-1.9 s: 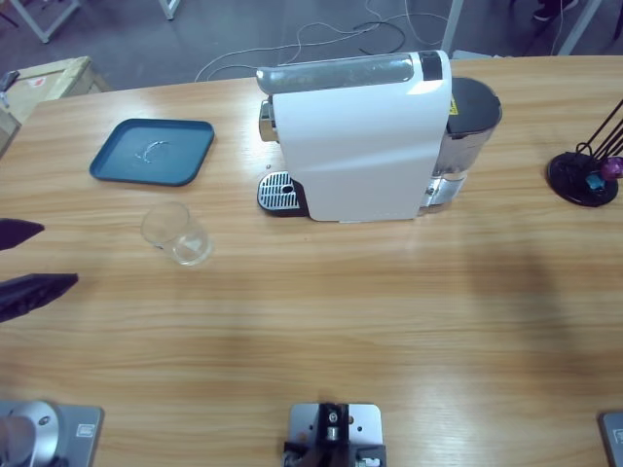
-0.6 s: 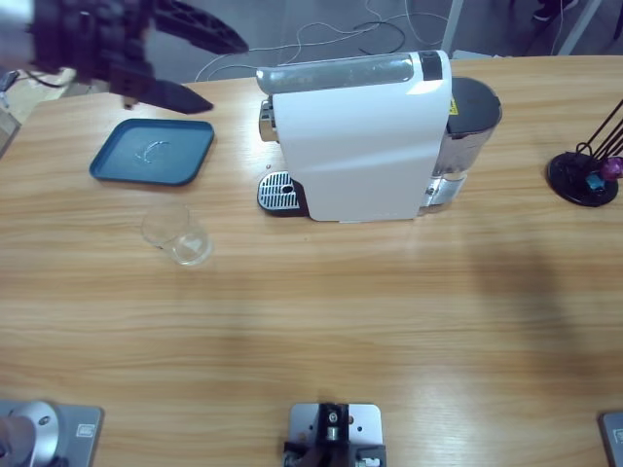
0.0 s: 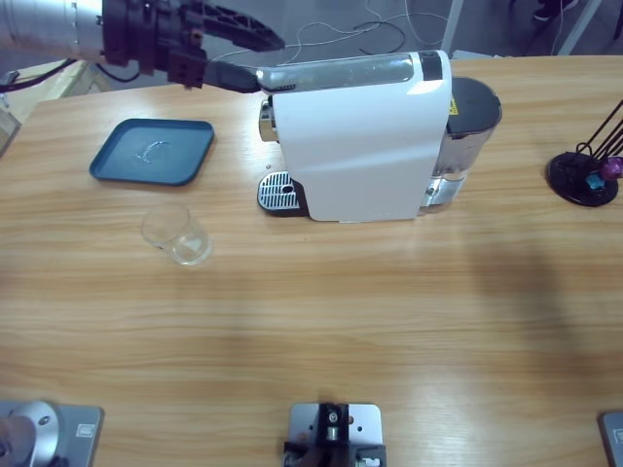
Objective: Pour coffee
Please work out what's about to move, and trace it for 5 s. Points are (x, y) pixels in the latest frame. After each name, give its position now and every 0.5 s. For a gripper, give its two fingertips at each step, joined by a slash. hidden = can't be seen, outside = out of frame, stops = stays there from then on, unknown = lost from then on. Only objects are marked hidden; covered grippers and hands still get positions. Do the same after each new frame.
silver coffee machine lid: (336, 73) (338, 73) (373, 51) (406, 31) stops
left gripper: (285, 46)/(270, 87) (274, 75)/(269, 82) (175, 105)/(196, 126) (81, 132)/(128, 169) (76, 135)/(133, 180) (78, 143)/(136, 184) (80, 146)/(137, 185) (82, 153)/(139, 191) (83, 155)/(139, 193) (81, 159)/(137, 198) (79, 165)/(135, 203)
right gripper: outside outside outside (621, 158)/(615, 175) (604, 159)/(590, 172) (599, 159)/(585, 172) (603, 159)/(592, 170) (605, 157)/(595, 169) (606, 160)/(597, 172) outside outside

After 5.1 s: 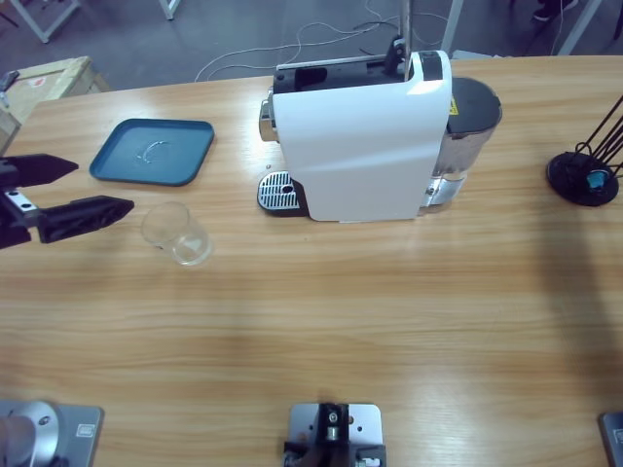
purple coffee capsule: hidden (621, 64) (357, 39) (295, 42) (300, 52) (305, 62) (310, 71) stops
left gripper: (79, 166)/(134, 204) (71, 156)/(127, 194) (71, 165)/(124, 206) (71, 163)/(124, 204) (70, 157)/(124, 198) (70, 152)/(124, 193) (71, 148)/(125, 189) stops
right gripper: outside outside (301, 37)/(299, 63) (302, 44)/(298, 69) (303, 54)/(297, 76) (292, 53)/(291, 72) (278, 51)/(285, 65) (273, 34)/(300, 35) (260, 61)/(295, 56) (267, 67)/(301, 64) (277, 66)/(308, 64)

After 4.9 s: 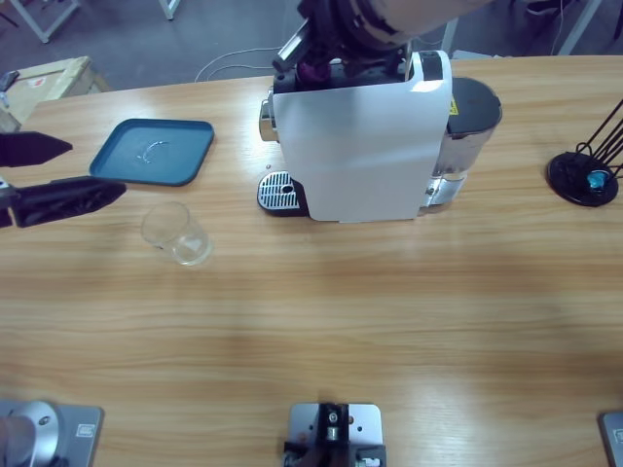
silver coffee machine lid: (406, 31) (408, 31) (412, 31) (407, 31) (384, 30) (360, 29) (333, 57) (332, 64) (335, 72) stops
left gripper: (73, 147)/(128, 188) (76, 151)/(130, 192) (77, 151)/(129, 193) (73, 142)/(124, 185) (72, 141)/(123, 184) (72, 140)/(123, 184) (72, 140)/(123, 184) (73, 143)/(124, 185) (74, 145)/(125, 186) (109, 176)/(155, 211) (146, 210)/(187, 237)
right gripper: (276, 66)/(309, 64) (280, 63)/(307, 66) (335, 21)/(352, 37) (518, 10)/(510, 24) outside outside (256, 0)/(284, 47) (231, 1)/(282, 62) (229, 23)/(279, 79) (408, 101)/(400, 155) (601, 183)/(531, 236)

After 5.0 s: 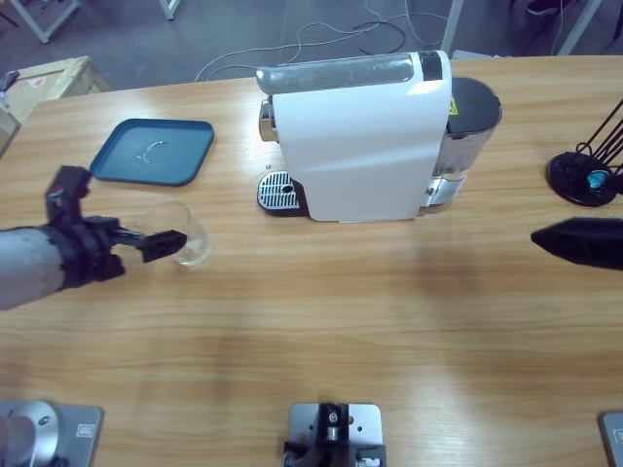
clear glass cup: (176, 233) (176, 225) (190, 215) (223, 194) (259, 171) (267, 174) stops
left gripper: (146, 210)/(187, 237) (157, 208)/(201, 224) (184, 195)/(220, 224) (225, 170)/(249, 215) (265, 150)/(281, 188) (274, 151)/(291, 190) (241, 136)/(267, 177) (172, 175)/(205, 221) (143, 199)/(179, 248) (136, 198)/(174, 246) (134, 197)/(173, 244)
right gripper: (601, 183)/(531, 236) (603, 206)/(535, 255) (613, 228)/(576, 276) (621, 243)/(619, 291) outside (621, 241)/(619, 289) (621, 238)/(607, 287) outside (465, 0)/(459, 3) (442, 26)/(437, 32) (429, 40)/(425, 48)

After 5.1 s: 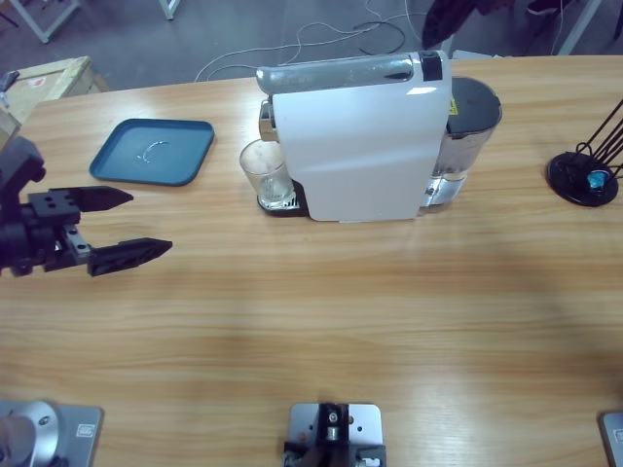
right gripper: (427, 42)/(423, 50) (422, 48)/(420, 55) (425, 48)/(422, 55) (427, 29)/(424, 36) (429, 10)/(425, 17) (428, 14)/(424, 21) (434, 28)/(431, 36) (432, 40)/(429, 47) (437, 24)/(434, 31) (437, 18)/(433, 26) (415, 57)/(412, 66)

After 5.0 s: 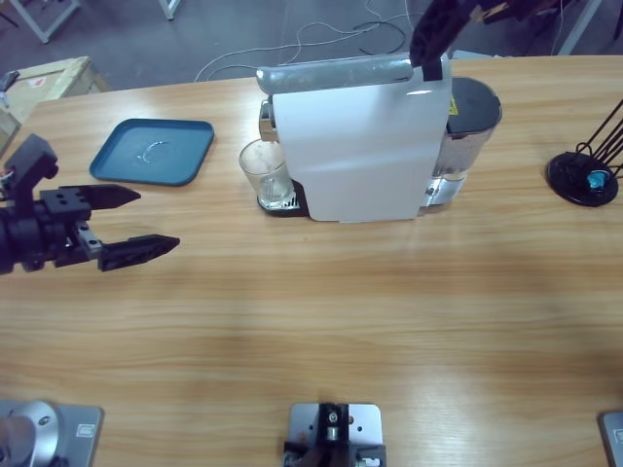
left gripper: (141, 197)/(180, 240) (144, 197)/(182, 241) (146, 198)/(184, 242) (149, 198)/(186, 243) (157, 204)/(193, 250) (156, 197)/(192, 243) (153, 176)/(191, 223) (148, 150)/(189, 198) (148, 143)/(189, 190) (161, 137)/(200, 184) (181, 124)/(218, 173)
right gripper: (415, 57)/(412, 66) (443, 73)/(438, 83) (471, 88)/(464, 100) (499, 103)/(490, 117) (564, 160)/(499, 211) (555, 170)/(490, 220) (551, 184)/(489, 232) (548, 190)/(489, 238) (546, 195)/(489, 243) (545, 198)/(488, 246) (543, 201)/(487, 249)

